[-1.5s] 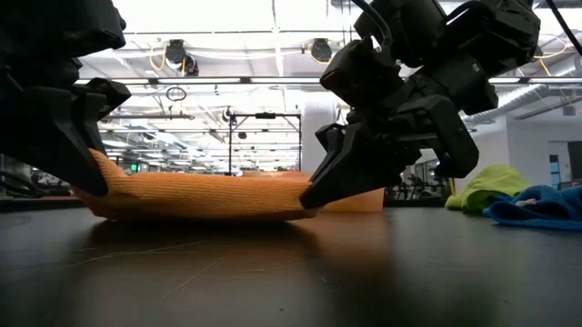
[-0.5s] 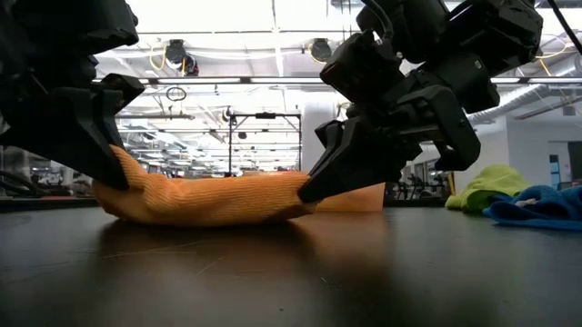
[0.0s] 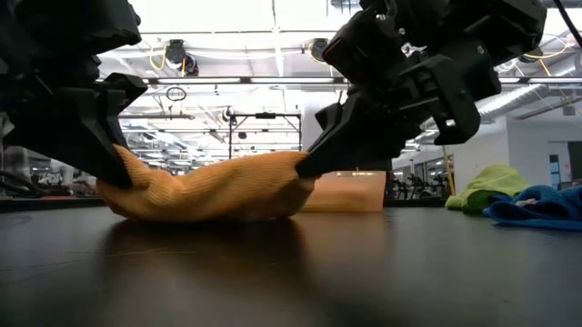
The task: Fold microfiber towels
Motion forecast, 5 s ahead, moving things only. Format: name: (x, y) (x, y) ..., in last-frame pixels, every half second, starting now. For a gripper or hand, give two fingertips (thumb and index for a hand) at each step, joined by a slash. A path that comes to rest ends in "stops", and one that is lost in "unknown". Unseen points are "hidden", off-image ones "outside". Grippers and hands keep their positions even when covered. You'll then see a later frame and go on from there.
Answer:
orange microfiber towel: (207, 188) (236, 164) (265, 141) (292, 132) (299, 160) (314, 153) (313, 177) (311, 179) stops
left gripper: (128, 186)/(132, 162) (180, 149)/(184, 132) (232, 111)/(235, 102) (274, 90)/(277, 86) (269, 124)/(273, 120) (277, 142)/(281, 138) (274, 167)/(278, 163) (265, 126)/(270, 121) (256, 85)/(261, 78) (248, 65)/(253, 57) (241, 75)/(245, 68)
right gripper: (298, 174)/(306, 154) (309, 140)/(313, 126) (321, 106)/(320, 97) (340, 98)/(336, 93) (354, 132)/(350, 128) (355, 138)/(352, 134) (353, 168)/(347, 139) (356, 137)/(352, 118) (360, 105)/(356, 96) (378, 101)/(374, 98) (417, 136)/(413, 133)

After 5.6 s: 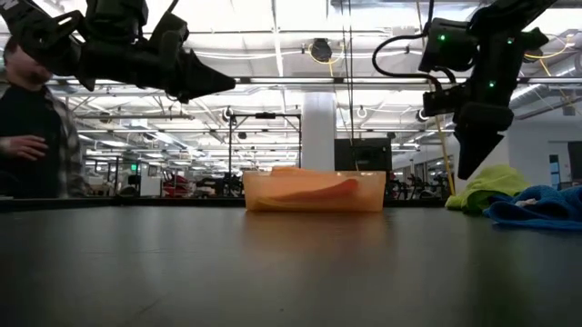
green microfiber towel: (491, 190) (491, 190) (487, 190) (460, 183) (414, 157) (417, 157) (410, 160) (403, 163) stops
left gripper: (232, 87)/(236, 82) (232, 90)/(235, 84) (232, 92)/(235, 86) (232, 93)/(234, 88) (230, 99)/(234, 92) (232, 94)/(234, 87) (270, 80)/(270, 72) (308, 66)/(306, 57) (327, 59)/(323, 47) (334, 57)/(329, 43) (333, 55)/(328, 43)
right gripper: (465, 179)/(459, 175) (472, 189)/(467, 185) (471, 193)/(467, 189) (439, 155)/(434, 152) (401, 72)/(398, 68) (385, 38)/(382, 33) (364, 49)/(362, 43) (344, 60)/(341, 53) (340, 65)/(337, 58) stops
human hand on the left: (45, 139)/(48, 147) (54, 139)/(57, 148) (61, 139)/(64, 147) (59, 136)/(62, 145) (57, 137)/(60, 145) (54, 134)/(56, 144) (66, 137)/(69, 145) (78, 139)/(82, 147) (29, 137)/(33, 144) outside outside

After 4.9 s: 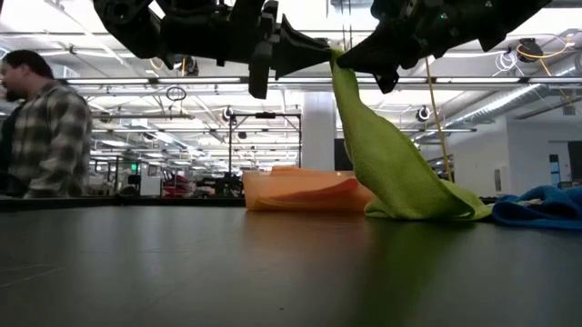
green microfiber towel: (401, 165) (401, 165) (401, 165) (391, 169) (391, 168) (392, 167) (391, 168) (391, 168) (391, 168) (393, 157) (364, 153)
left gripper: (333, 56)/(328, 43) (333, 52)/(328, 42) (334, 52)/(331, 37) (332, 63)/(332, 46) (325, 81)/(326, 68) (328, 65)/(329, 50) (330, 65)/(330, 51) (330, 65)/(331, 54) (327, 64)/(331, 52) (325, 48)/(327, 43) (309, 36)/(311, 32)
right gripper: (340, 66)/(336, 60) (340, 66)/(336, 60) (340, 66)/(336, 60) (331, 75)/(328, 69) (331, 75)/(328, 69) (331, 75)/(328, 68) (331, 74)/(328, 68) (331, 74)/(328, 67) (332, 73)/(328, 66) (346, 80)/(342, 75) (381, 130)/(377, 124)

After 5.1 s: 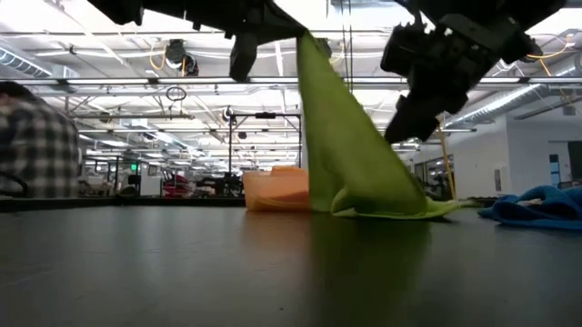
green microfiber towel: (356, 153) (310, 148) (309, 150) (311, 154) (306, 130) (304, 108) (322, 74) (269, 159) (269, 188) stops
left gripper: (305, 34)/(307, 30) (295, 15)/(297, 10) (295, 20)/(297, 16) (289, 24)/(291, 19) (257, 10)/(261, 8) outside outside (150, 74)/(153, 70) (166, 148)/(169, 144) (150, 147)/(154, 141) (135, 146)/(139, 139)
right gripper: (389, 143)/(385, 135) (376, 158)/(371, 151) (359, 191)/(355, 182) (348, 185)/(344, 176) (365, 76)/(362, 68) (409, 8)/(406, 2) outside (377, 76)/(374, 70) (357, 149)/(354, 144) (367, 143)/(363, 137) (376, 137)/(373, 130)

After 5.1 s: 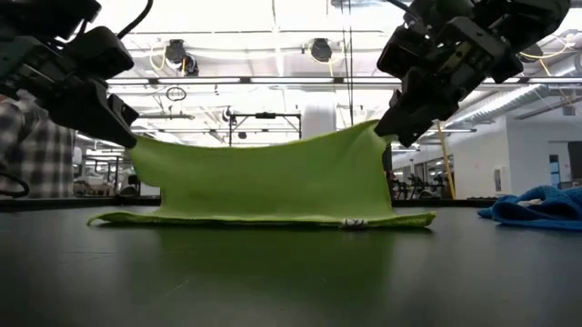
green microfiber towel: (270, 183) (270, 199) (282, 204) (276, 213) (275, 213) (266, 213) (260, 213) (261, 214) (262, 214) (266, 215) (269, 215)
left gripper: (132, 146)/(136, 139) (130, 166)/(135, 159) (120, 190)/(127, 177) (132, 161)/(143, 136) (169, 187)/(175, 183) (180, 192)/(186, 189) (178, 180)/(183, 176) (163, 185)/(170, 181) (147, 205)/(157, 202) (151, 210)/(161, 205) (154, 213)/(163, 208)
right gripper: (378, 135)/(375, 129) (397, 159)/(392, 148) (422, 162)/(391, 138) (416, 166)/(389, 143) (370, 181)/(362, 171) (376, 201)/(370, 197) (376, 201)/(370, 197) (379, 203)/(374, 197) (394, 208)/(387, 201) (398, 213)/(392, 203) (404, 215)/(396, 202)

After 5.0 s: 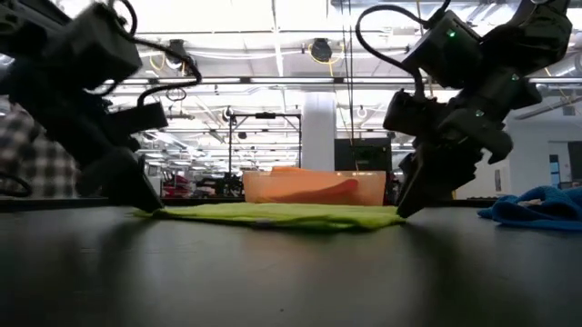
green microfiber towel: (270, 215) (264, 215) (271, 215) (265, 217) (255, 220) stops
left gripper: (155, 213)/(164, 208) (176, 200)/(184, 196) (250, 175)/(257, 170) (250, 153)/(256, 147) (222, 132)/(228, 125) (194, 121)/(224, 112) (168, 124)/(228, 109) (161, 188)/(227, 147) (158, 243)/(224, 183) (179, 232)/(209, 202) (195, 225)/(209, 204)
right gripper: (402, 217)/(396, 205) (410, 186)/(396, 160) (380, 162)/(380, 137) (374, 163)/(374, 145) (377, 173)/(372, 165) (377, 175)/(371, 168) (375, 172)/(369, 165) (369, 169)/(364, 162) (364, 167)/(359, 160) (364, 167)/(360, 161) (368, 164)/(362, 159)

